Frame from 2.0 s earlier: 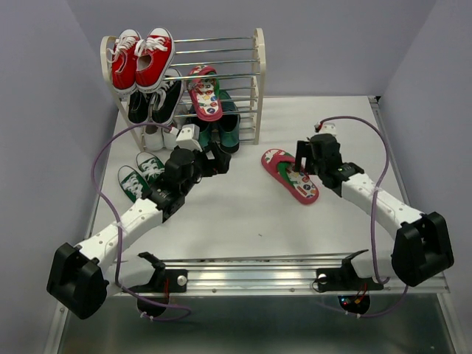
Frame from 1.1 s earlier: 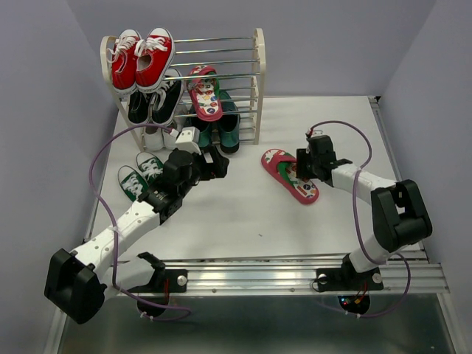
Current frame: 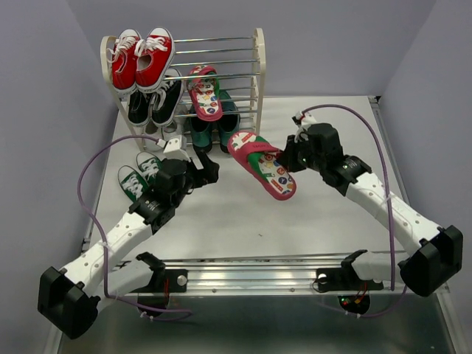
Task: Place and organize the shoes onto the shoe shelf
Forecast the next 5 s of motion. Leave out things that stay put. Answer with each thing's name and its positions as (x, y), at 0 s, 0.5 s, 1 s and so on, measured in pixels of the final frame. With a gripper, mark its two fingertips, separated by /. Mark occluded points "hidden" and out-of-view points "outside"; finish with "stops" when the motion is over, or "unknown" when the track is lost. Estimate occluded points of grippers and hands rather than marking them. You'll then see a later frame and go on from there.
pink patterned flip-flop: (262, 165) (243, 133) (244, 114) (240, 106) (237, 96) (233, 89) (232, 86) (232, 76) (232, 78) (233, 84) (235, 90)
robot's left gripper: (195, 169)/(217, 165) (184, 175)/(207, 167) (179, 174)/(202, 165) stops
robot's right gripper: (276, 159)/(276, 159) (260, 129)/(260, 129) (260, 113)/(260, 113) (256, 105)/(256, 105) (251, 97)/(251, 97) (245, 92)/(245, 92) (244, 90)/(244, 90) (247, 83)/(247, 83) (247, 83)/(247, 83) (247, 82)/(248, 82) (238, 80)/(252, 86)

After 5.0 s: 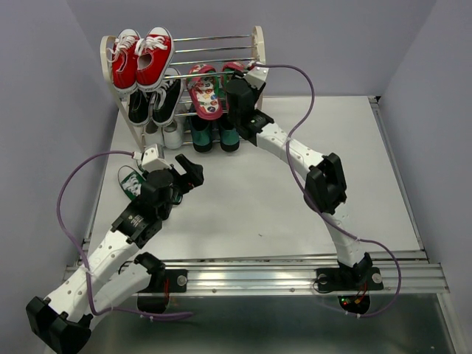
robot's left gripper: (178, 175)/(200, 166) (179, 175)/(201, 166) (180, 175)/(202, 167) (180, 175)/(202, 167) (180, 175)/(202, 167) (180, 175)/(202, 167) (180, 175)/(202, 167) (180, 175)/(202, 167) (180, 175)/(202, 167) (176, 185)/(197, 173) (173, 192)/(193, 178)
robot's right gripper: (238, 80)/(252, 86) (230, 80)/(251, 87) (231, 92)/(256, 95) (229, 101)/(254, 100) (230, 102)/(250, 100) (228, 101)/(248, 99) (225, 101)/(246, 100) (223, 101)/(243, 100) (221, 102)/(242, 101) (222, 105)/(243, 104) (219, 103)/(241, 102)

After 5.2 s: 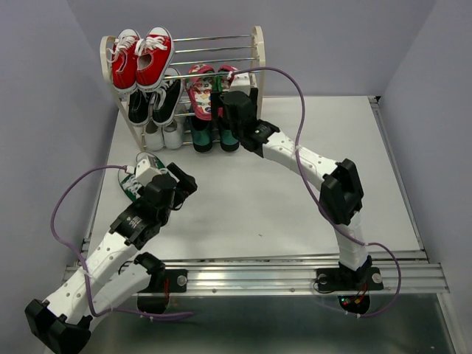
green sneaker with white laces: (158, 179) (158, 179) (158, 179) (158, 179) (158, 179) (158, 179) (158, 179) (158, 179) (164, 180) (187, 183) (240, 188)
green sneaker with white laces: (142, 193) (142, 193) (142, 193) (142, 193) (142, 193) (142, 193) (142, 193) (142, 193) (144, 194) (152, 195) (165, 197)
robot's left gripper: (173, 192)/(192, 178) (174, 191)/(193, 177) (175, 191)/(195, 177) (175, 190)/(195, 177) (175, 190)/(195, 177) (174, 192)/(194, 178) (169, 195)/(188, 179) (161, 198)/(178, 181) (173, 192)/(173, 192) (205, 197)/(205, 197) (254, 204)/(264, 205)
robot's right gripper: (217, 104)/(243, 102) (221, 109)/(246, 108) (225, 108)/(244, 107) (223, 104)/(242, 104) (222, 104)/(241, 103) (218, 105)/(243, 104) (218, 97)/(244, 95) (226, 105)/(253, 101) (253, 116)/(281, 116) (259, 132)/(286, 133) (276, 140)/(301, 145)

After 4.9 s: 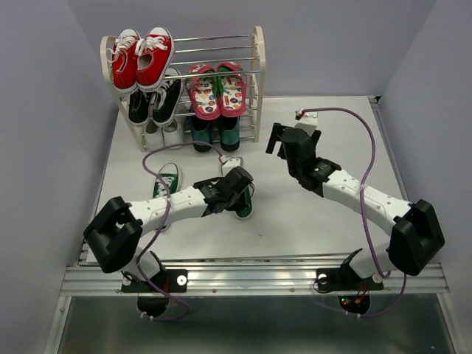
green sneaker with white laces: (237, 187) (251, 190) (251, 190) (251, 190) (251, 190) (252, 190) (250, 186) (241, 167) (237, 127) (223, 91) (230, 54)
robot's left gripper: (244, 203)/(244, 203) (250, 196)/(274, 199) (189, 187)/(213, 179) (177, 191)/(200, 180) (178, 193)/(200, 182) (176, 193)/(198, 182) (176, 193)/(198, 182) (174, 194)/(195, 182) (171, 189)/(193, 176) stops
robot's right gripper: (272, 138)/(298, 142) (280, 154)/(306, 158) (263, 196)/(286, 193) (266, 210)/(291, 209) (258, 210)/(282, 209) (259, 212)/(274, 211) (267, 209)/(267, 209) (269, 174)/(269, 174) (272, 136)/(272, 136) (248, 84)/(248, 84) (268, 63)/(268, 63)

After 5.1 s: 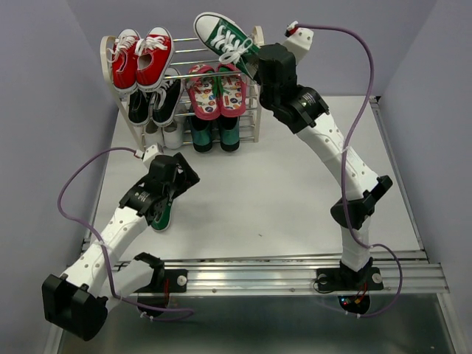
green sneaker with white laces: (232, 46) (229, 31) (231, 40) (235, 53) (235, 54) (235, 54) (235, 53) (237, 49) (238, 45) stops
robot's left gripper: (175, 188)/(196, 175) (177, 190)/(197, 176) (175, 193)/(195, 178) (172, 194)/(192, 179) (170, 195)/(190, 180) (168, 195)/(188, 180) (166, 195)/(187, 180) (164, 195)/(185, 180) stops
robot's right gripper: (269, 61)/(269, 61) (259, 56)/(259, 56) (255, 57)/(255, 58) (251, 41)/(257, 48) (223, 61)/(252, 61) (223, 69)/(251, 59) (232, 62)/(239, 60) (234, 50)/(238, 49) (234, 56)/(238, 56) (231, 46)/(235, 45) (232, 42)/(236, 42)

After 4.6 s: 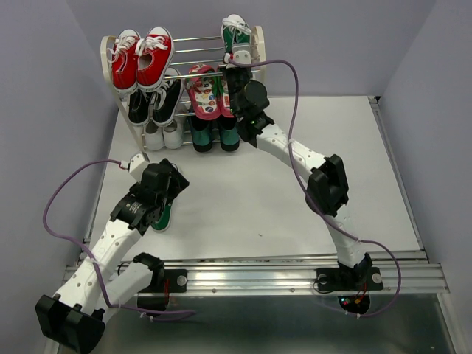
green sneaker with white laces: (165, 197) (165, 197) (165, 197) (165, 197) (166, 197) (194, 190) (223, 183) (231, 182) stops
robot's left gripper: (163, 194)/(183, 178) (162, 194)/(182, 178) (163, 196)/(182, 180) (159, 205)/(177, 187) (164, 202)/(169, 197) (190, 193)/(191, 193) (226, 183)/(235, 180) (226, 191)/(250, 186) (220, 203)/(241, 198) (224, 201)/(240, 197) (230, 200)/(237, 198)
robot's right gripper: (230, 44)/(234, 43) (231, 44)/(235, 43) (220, 53)/(249, 47) (232, 38)/(264, 32) (277, 69)/(310, 71) (288, 118)/(316, 124) (295, 136)/(323, 143) (296, 140)/(323, 147) stops

